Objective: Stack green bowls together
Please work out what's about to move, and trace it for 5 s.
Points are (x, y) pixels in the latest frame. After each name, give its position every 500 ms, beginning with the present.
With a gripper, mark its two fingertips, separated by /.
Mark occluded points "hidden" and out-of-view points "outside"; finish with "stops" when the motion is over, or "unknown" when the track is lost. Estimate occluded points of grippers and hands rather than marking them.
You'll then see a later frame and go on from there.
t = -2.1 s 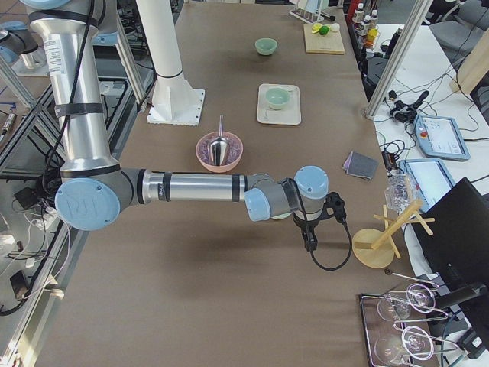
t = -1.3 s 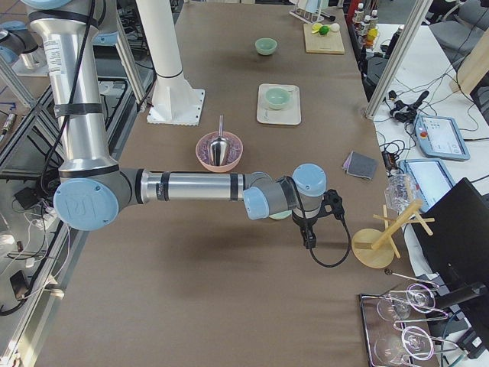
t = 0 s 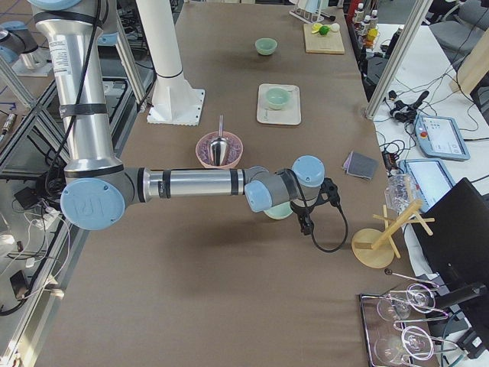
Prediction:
green bowl: (278, 207) (278, 207) (277, 207) (278, 200) (288, 165) (297, 130) (292, 111) (286, 93) (279, 93) stops
green bowl: (266, 47) (266, 47) (266, 47) (266, 47) (266, 47) (266, 47) (266, 47) (265, 48) (274, 47) (275, 51) (276, 54)
robot's left gripper: outside/(282, 3) (285, 3)/(283, 8) (285, 7)/(284, 12) (285, 7)/(284, 12) (282, 17)/(279, 22) (274, 31)/(271, 37) (270, 39)/(267, 43) (269, 44)/(269, 44) (277, 43)/(277, 44) (279, 41)/(279, 41) (281, 42)/(281, 42)
robot's right gripper: (294, 208)/(302, 231) (287, 203)/(293, 224) (281, 208)/(286, 224) (282, 215)/(284, 221) (296, 192)/(296, 193) (299, 138)/(299, 139) (289, 117)/(289, 118) (282, 104)/(281, 105) (278, 99)/(278, 100) stops

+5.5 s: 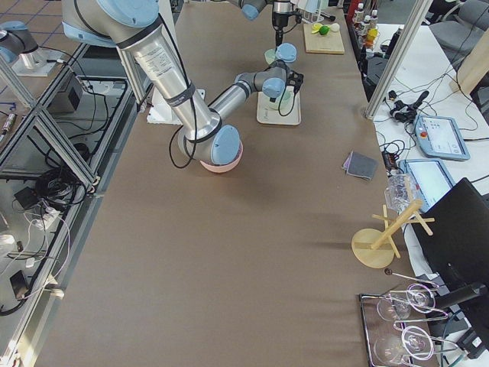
green bowl: (276, 57) (276, 69) (277, 80) (277, 91) stops
robot's left gripper: (278, 53)/(278, 53) (273, 72)/(273, 72) (272, 82)/(272, 82) (276, 85)/(276, 85) (286, 72)/(287, 77) (294, 52)/(294, 58) (290, 23)/(286, 29) (279, 6)/(275, 12) (268, 6)/(265, 12) stops
robot's right gripper: (276, 92)/(273, 101) (290, 99)/(285, 115) (296, 118)/(292, 136) (297, 120)/(293, 138) (298, 120)/(294, 138) (303, 136)/(301, 155) (300, 181)/(304, 203) (290, 230)/(296, 254) (294, 234)/(302, 260) (303, 231)/(310, 257) (299, 233)/(306, 259)

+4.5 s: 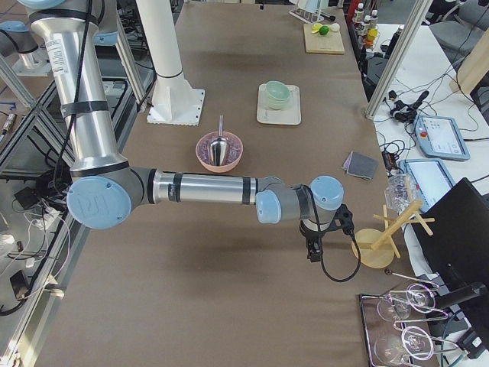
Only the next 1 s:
robot's right gripper: (303, 231)/(310, 257) (300, 233)/(306, 258) (292, 239)/(299, 265)

